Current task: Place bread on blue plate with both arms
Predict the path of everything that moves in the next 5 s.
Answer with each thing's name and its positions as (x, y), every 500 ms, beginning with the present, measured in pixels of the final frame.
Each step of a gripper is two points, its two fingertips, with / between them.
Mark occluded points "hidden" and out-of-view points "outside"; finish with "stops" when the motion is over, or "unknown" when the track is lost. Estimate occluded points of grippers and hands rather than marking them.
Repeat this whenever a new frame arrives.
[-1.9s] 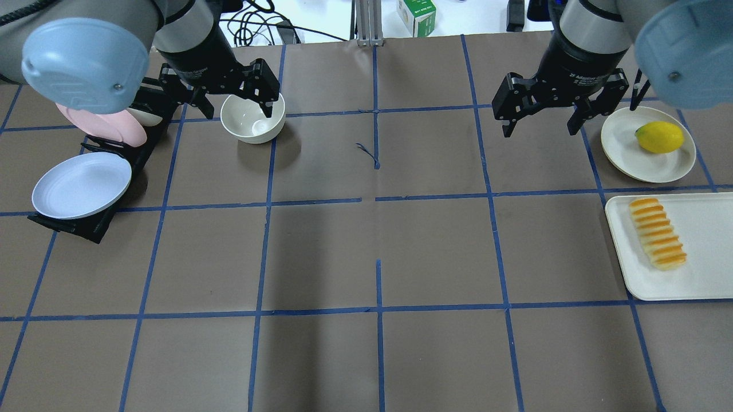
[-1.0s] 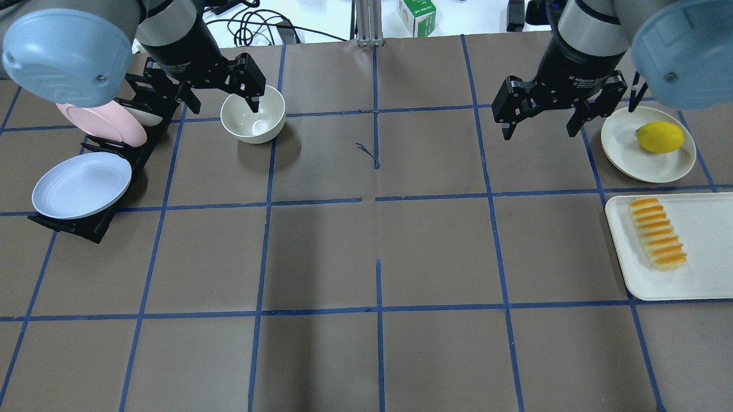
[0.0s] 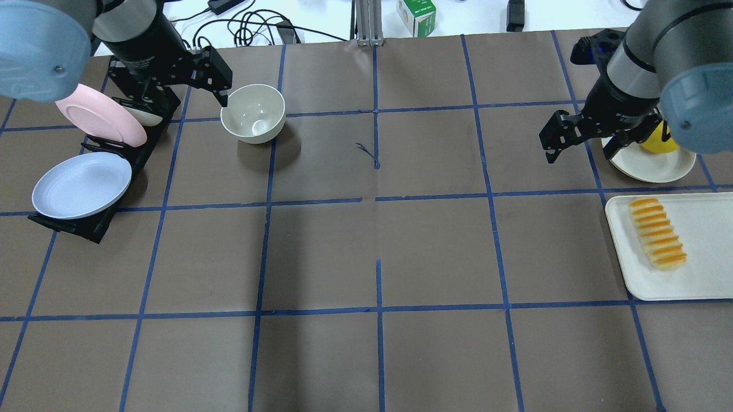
blue plate: (81, 185) (81, 185) (81, 185) (81, 185) (81, 185) (81, 185) (82, 185) (80, 187) (92, 193) (165, 181) (284, 151)
striped bread loaf: (657, 232) (657, 232) (657, 232) (657, 232) (657, 232) (657, 232) (658, 233) (662, 231) (683, 211) (666, 164) (627, 155)
robot's left gripper: (167, 109)/(221, 103) (75, 134)/(127, 117) (21, 176)/(69, 151) (2, 186)/(45, 164) (11, 209)/(48, 190) (28, 210)/(52, 196) (39, 202)/(39, 202) (29, 202)/(29, 202) (42, 209)/(42, 209) (120, 197)/(120, 197) (243, 156)/(243, 156)
robot's right gripper: (551, 159)/(604, 156) (596, 177)/(645, 170) (623, 196)/(669, 186) (634, 214)/(679, 205) (640, 226)/(683, 219) (637, 229)/(678, 223) (633, 232)/(674, 226) (644, 234)/(666, 230) (673, 207)/(682, 205) (655, 165)/(662, 164) (616, 155)/(623, 154)

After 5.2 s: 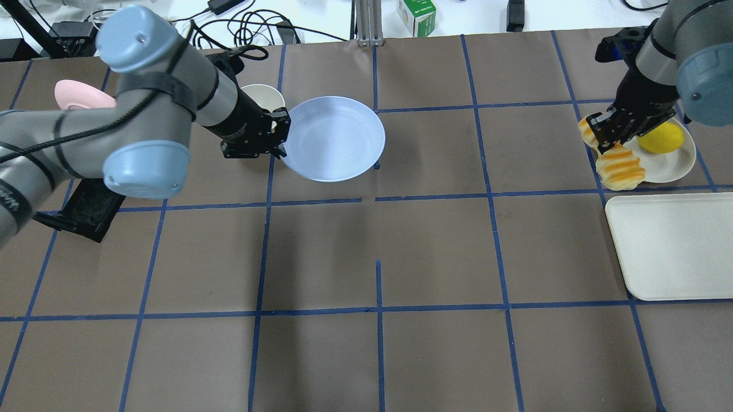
blue plate: (332, 138) (373, 157) (378, 182) stops
striped bread loaf: (612, 152) (584, 149) (528, 155) (457, 160) (404, 175) (386, 189) stops
robot's left gripper: (283, 153)/(283, 153) (330, 169)/(330, 169) (335, 189)/(335, 189) (313, 176)/(333, 169) (270, 168)/(311, 157) (224, 158)/(275, 153) (197, 146)/(253, 144) stops
robot's right gripper: (602, 152)/(609, 151) (578, 147)/(584, 145) (519, 149)/(525, 148) (449, 154)/(456, 153) (400, 166)/(406, 166) (381, 184)/(387, 184) (366, 183)/(397, 183) (376, 141)/(420, 139) (452, 94)/(506, 92) (503, 117)/(565, 113) (520, 116)/(584, 114)

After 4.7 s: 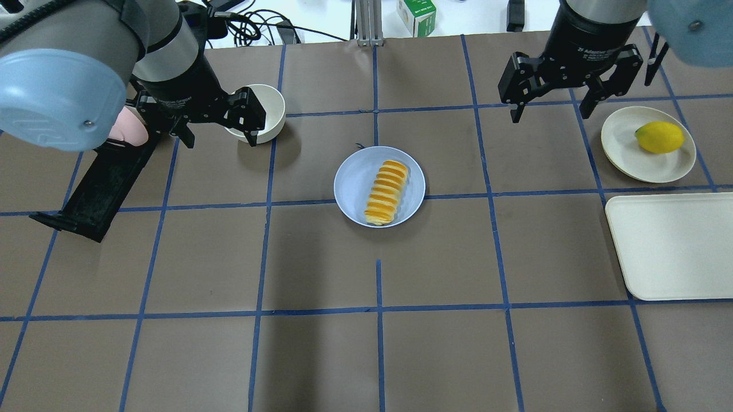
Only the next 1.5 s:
robot's right gripper: (514, 118)/(578, 115) (519, 109)/(583, 108) (513, 99)/(575, 97) (511, 100)/(573, 97)

